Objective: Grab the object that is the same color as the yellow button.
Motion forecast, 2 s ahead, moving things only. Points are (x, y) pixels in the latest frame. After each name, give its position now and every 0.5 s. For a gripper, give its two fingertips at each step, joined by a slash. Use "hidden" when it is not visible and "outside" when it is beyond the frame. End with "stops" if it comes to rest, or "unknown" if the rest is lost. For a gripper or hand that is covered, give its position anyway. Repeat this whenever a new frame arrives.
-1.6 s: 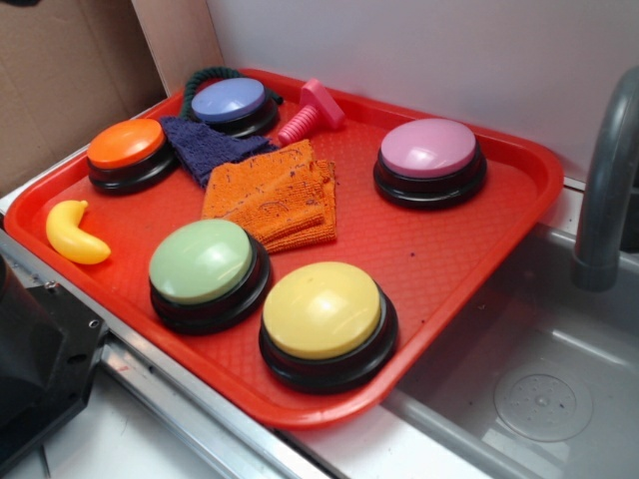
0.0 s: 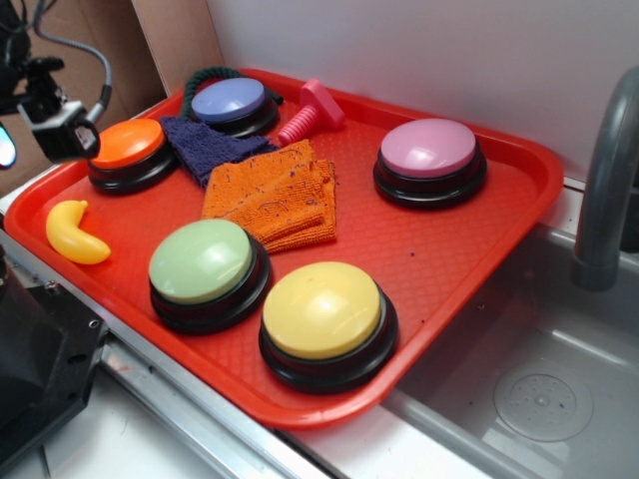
yellow toy banana: (73, 237) (73, 237) (73, 237) (69, 235) (62, 216)
robot's right gripper: (13, 158)/(80, 150) (34, 204)/(99, 197) (41, 224)/(104, 222) (65, 231)/(106, 233) (66, 227)/(104, 228)

